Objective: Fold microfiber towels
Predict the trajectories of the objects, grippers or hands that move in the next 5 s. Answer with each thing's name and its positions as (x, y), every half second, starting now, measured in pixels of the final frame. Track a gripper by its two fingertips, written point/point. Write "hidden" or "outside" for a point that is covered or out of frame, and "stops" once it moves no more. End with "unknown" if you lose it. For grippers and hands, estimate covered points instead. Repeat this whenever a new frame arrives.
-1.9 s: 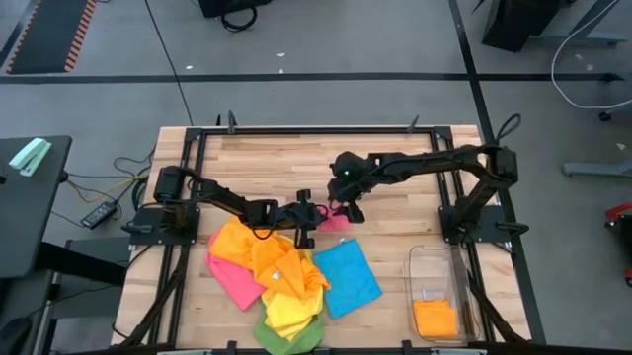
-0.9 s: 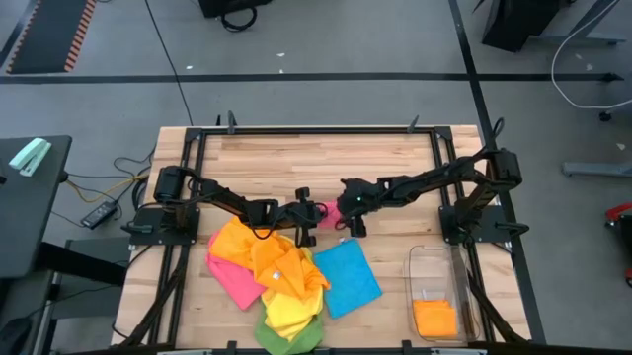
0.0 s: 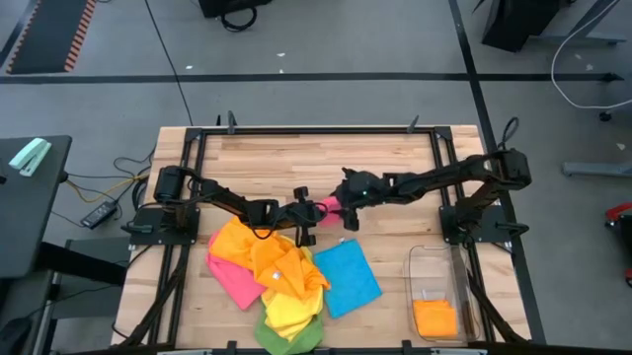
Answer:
robot's right gripper: (329, 211)/(330, 194) (326, 201)/(330, 186) (330, 201)/(335, 187) (331, 203)/(335, 188) (331, 204)/(335, 189) (328, 198)/(334, 183) (332, 202)/(338, 189) (331, 192)/(338, 178) (338, 201)/(345, 188) (333, 197)/(339, 182) (335, 200)/(341, 186)

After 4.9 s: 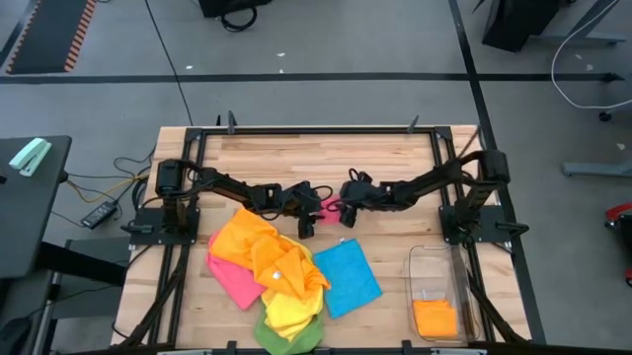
robot's right gripper: (336, 204)/(342, 191) (335, 200)/(339, 186) (339, 203)/(344, 189) (339, 198)/(344, 185) (338, 198)/(343, 184) (338, 198)/(343, 184) (338, 198)/(343, 184) (337, 199)/(342, 186) (335, 199)/(340, 184) (338, 222)/(335, 205) (338, 225)/(335, 204)

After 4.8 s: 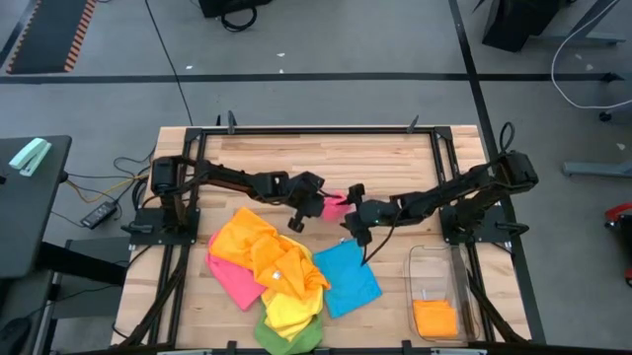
folded pink microfiber towel: (334, 206) (334, 207) (334, 208) (338, 205) (341, 201) (343, 199) (344, 199) (346, 195) (348, 188) stops
robot's left gripper: (323, 210)/(323, 212) (324, 210)/(323, 212) (328, 209)/(327, 212) (331, 201)/(328, 215) (340, 190)/(340, 211) (349, 181)/(350, 203) (339, 175)/(340, 196) (342, 177)/(340, 204) (341, 175)/(340, 205) stops
robot's right gripper: (340, 223)/(337, 203) (335, 216)/(333, 197) (334, 214)/(333, 205) (344, 212)/(344, 209) (346, 212)/(346, 209) (342, 203)/(343, 200) (346, 204)/(346, 200) (338, 202)/(338, 199) (341, 196)/(341, 192) (337, 194)/(337, 191) (336, 194)/(336, 190)

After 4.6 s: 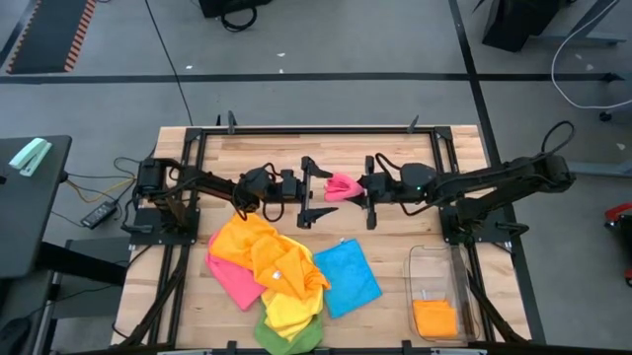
folded pink microfiber towel: (344, 187) (343, 187) (343, 187) (343, 187) (343, 187) (345, 189) (348, 209) (369, 244) (393, 275) (407, 276) (407, 254)
robot's left gripper: (340, 177)/(338, 209) (342, 179)/(340, 210) (350, 175)/(349, 206) (350, 174)/(349, 202) (350, 180)/(349, 194) (351, 183)/(351, 186) (355, 202)/(355, 204) (374, 240)/(374, 242) (405, 276)/(405, 278) (414, 277)/(413, 280) (417, 262)/(417, 264)
robot's right gripper: (336, 194)/(336, 190) (336, 194)/(336, 190) (336, 194)/(336, 191) (336, 194)/(336, 190) (336, 195)/(336, 190) (347, 205)/(348, 193) (377, 212)/(379, 199) (385, 206)/(389, 194) (386, 206)/(390, 194) (389, 213)/(392, 200) (418, 247)/(418, 232)

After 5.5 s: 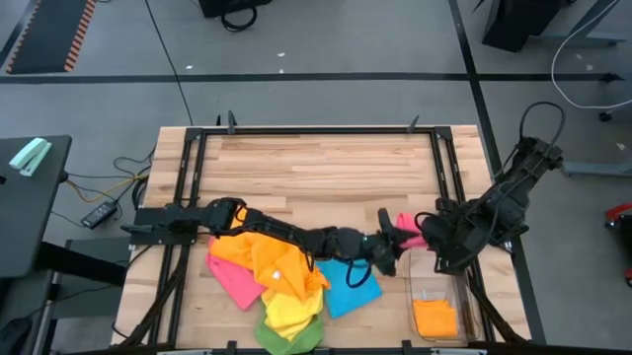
folded pink microfiber towel: (412, 231) (413, 220) (410, 221) (410, 217) (411, 214) (411, 211) (411, 207) (411, 202) (416, 203) (429, 211) (441, 229)
robot's left gripper: (422, 238)/(422, 240) (422, 226)/(423, 230) (417, 226)/(418, 230) (417, 214)/(419, 218) (419, 212)/(420, 216) (420, 211)/(421, 214) (418, 193)/(419, 196) (418, 197)/(420, 200) (416, 198)/(419, 204) (412, 202)/(420, 225) (402, 232)/(403, 247)
robot's right gripper: (430, 250)/(429, 238) (428, 235)/(426, 223) (437, 231)/(430, 210) (435, 236)/(425, 210) (417, 224)/(406, 199) (422, 229)/(405, 204) (410, 226)/(396, 203) (404, 214)/(399, 206) (410, 214)/(408, 211) (432, 222)/(430, 219) (445, 239)/(442, 236)

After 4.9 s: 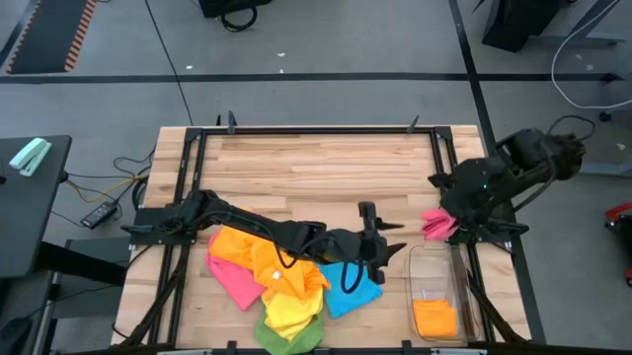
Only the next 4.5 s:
folded pink microfiber towel: (440, 225) (443, 247) (446, 269) (438, 277) (433, 282) stops
robot's left gripper: (404, 227)/(406, 245) (385, 234)/(385, 241) (383, 235)/(383, 239) (385, 238)/(385, 239) (386, 238)/(386, 239) (374, 226)/(374, 227) (380, 223)/(380, 224) stops
robot's right gripper: (444, 233)/(442, 230) (449, 259)/(447, 256) (458, 277)/(455, 275) (456, 274)/(453, 272) (446, 270)/(443, 269) (428, 271)/(425, 270) (413, 270)/(411, 270) (416, 273)/(413, 272) (424, 272)/(410, 270) (435, 269)/(419, 267)

